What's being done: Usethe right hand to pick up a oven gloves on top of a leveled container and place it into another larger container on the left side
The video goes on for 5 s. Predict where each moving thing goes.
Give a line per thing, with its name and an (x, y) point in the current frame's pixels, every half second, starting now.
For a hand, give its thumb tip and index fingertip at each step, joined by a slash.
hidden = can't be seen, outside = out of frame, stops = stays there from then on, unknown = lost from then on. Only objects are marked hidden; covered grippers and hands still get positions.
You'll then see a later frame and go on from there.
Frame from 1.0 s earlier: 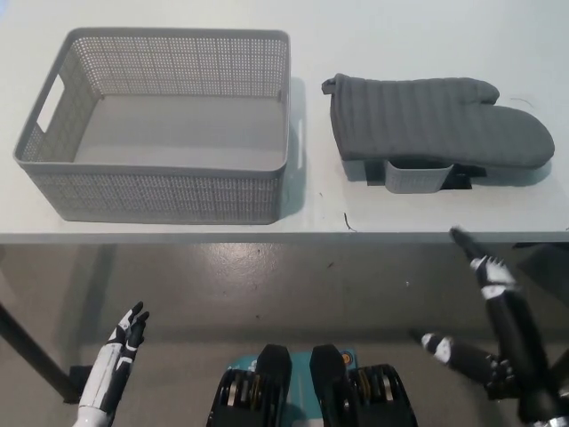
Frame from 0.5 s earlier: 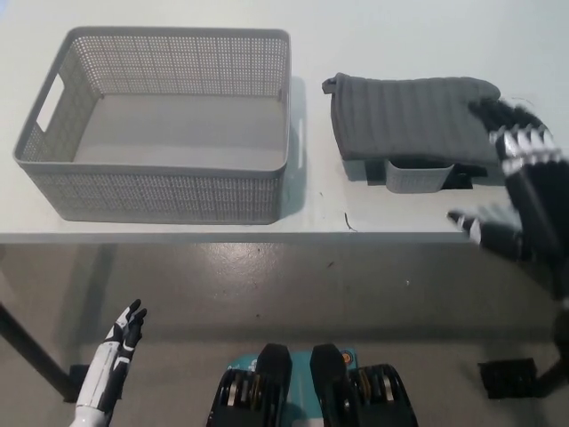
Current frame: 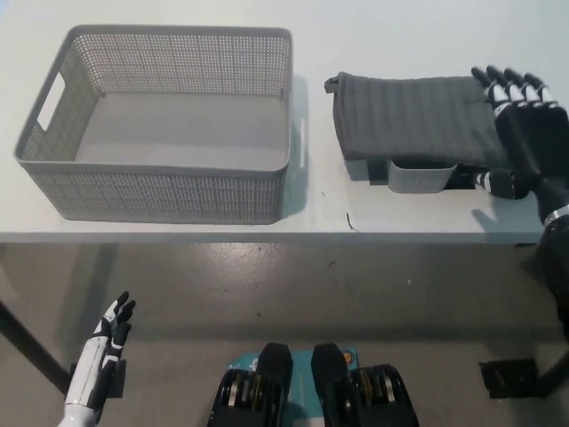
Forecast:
gray oven mitt: (436, 123) (436, 123) (436, 123) (436, 123) (436, 123) (436, 123) (436, 123) (435, 121) (434, 112) (419, 66) hidden
right robot hand: (468, 178)/(472, 69) (464, 197)/(458, 98) (458, 208)/(442, 117) (447, 208)/(426, 122) (439, 205)/(412, 122) (462, 187)/(437, 104) (459, 175)/(440, 93) (456, 164)/(441, 97) (460, 148)/(450, 99) (451, 91)/(443, 44) outside

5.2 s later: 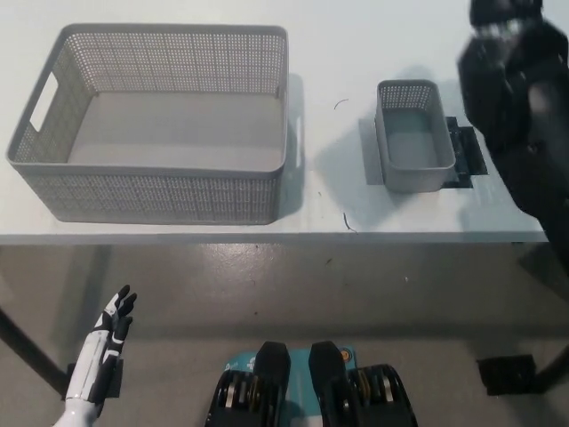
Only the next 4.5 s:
gray oven mitt: hidden hidden (116, 13) (127, 67) (167, 125) (174, 129) stops
left robot hand: (130, 317)/(129, 286) (131, 320)/(130, 288) (133, 321)/(132, 289) (135, 323)/(134, 291) (136, 325)/(135, 294) (136, 328)/(136, 298) (137, 330)/(137, 300) (141, 331)/(142, 302) (157, 319)/(158, 290) (177, 305)/(180, 274)
right robot hand: outside outside (174, 19)/(160, 0) (167, 45)/(160, 0) (201, 48)/(223, 0) (258, 36)/(325, 0) (395, 33)/(467, 0) (470, 179)/(545, 91) (432, 339)/(497, 258) (432, 350)/(487, 274)

